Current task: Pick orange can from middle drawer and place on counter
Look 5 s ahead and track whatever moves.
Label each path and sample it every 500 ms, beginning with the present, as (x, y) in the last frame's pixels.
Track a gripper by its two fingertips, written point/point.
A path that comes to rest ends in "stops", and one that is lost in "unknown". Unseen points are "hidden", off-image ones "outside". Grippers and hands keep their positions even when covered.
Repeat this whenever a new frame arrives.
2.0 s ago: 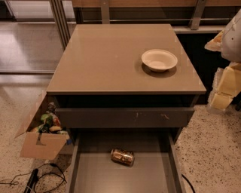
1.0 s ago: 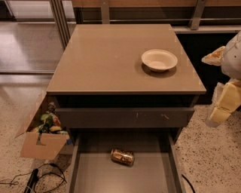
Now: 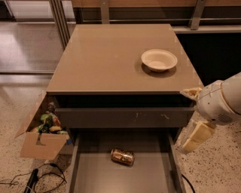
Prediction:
robot gripper: (181, 92)/(183, 151) (175, 102)/(174, 158) (168, 113)/(165, 165) (161, 122)/(155, 170) (153, 130)/(143, 172) (151, 131)/(140, 172) (143, 133)/(131, 172) (137, 137)/(125, 172) (135, 140)/(122, 173) (132, 142)/(118, 173) (128, 143)/(115, 173)

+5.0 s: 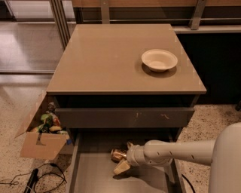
orange can: (122, 157) (120, 157) (120, 158) (120, 157) (120, 158) (120, 154) (122, 148) (127, 145) (131, 141) (134, 130) (135, 123)
robot gripper: (128, 143)/(115, 173) (124, 148)/(115, 167) (121, 150)/(115, 163) (122, 150)/(115, 163) (121, 150)/(115, 163) (122, 146)/(115, 160) (124, 141)/(117, 154) (129, 137)/(122, 151) (133, 131)/(127, 147) (135, 120)/(129, 137) (136, 112)/(130, 132)

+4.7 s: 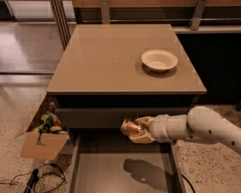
orange can: (134, 130) (135, 119) (135, 110) (132, 99) (122, 83) (111, 76) (99, 68) (96, 65) (100, 67) stops
robot gripper: (135, 120)/(129, 137) (136, 108)/(131, 129) (136, 97)/(131, 121) (131, 85)/(127, 111) (121, 70)/(118, 95) (110, 64)/(108, 86) (98, 57)/(98, 77) (94, 54)/(95, 73) (98, 57)/(98, 75) stops

